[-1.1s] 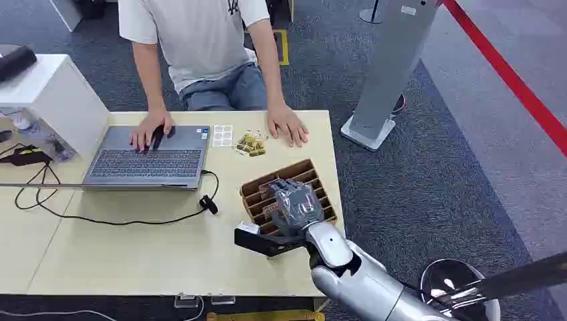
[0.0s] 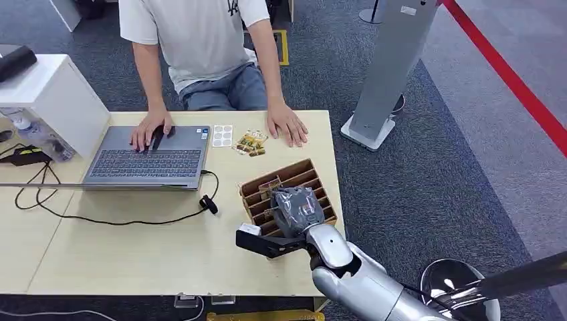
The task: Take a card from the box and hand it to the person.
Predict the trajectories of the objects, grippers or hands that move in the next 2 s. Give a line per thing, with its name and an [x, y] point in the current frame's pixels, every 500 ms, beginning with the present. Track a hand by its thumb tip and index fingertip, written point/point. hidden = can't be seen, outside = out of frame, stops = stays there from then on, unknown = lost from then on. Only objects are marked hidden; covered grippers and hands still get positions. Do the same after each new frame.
small patterned card: [273, 212] [271, 204] [268, 197] [260, 165] [260, 157]
human hand on the right: [276, 137]/[291, 146] [272, 135]/[290, 145] [268, 132]/[288, 144] [238, 147]/[253, 148] [226, 157]/[246, 146]
five-fingered robot hand: [275, 213]/[273, 204] [273, 207]/[271, 197] [271, 201]/[269, 190] [255, 169]/[253, 161] [258, 160]/[256, 153]

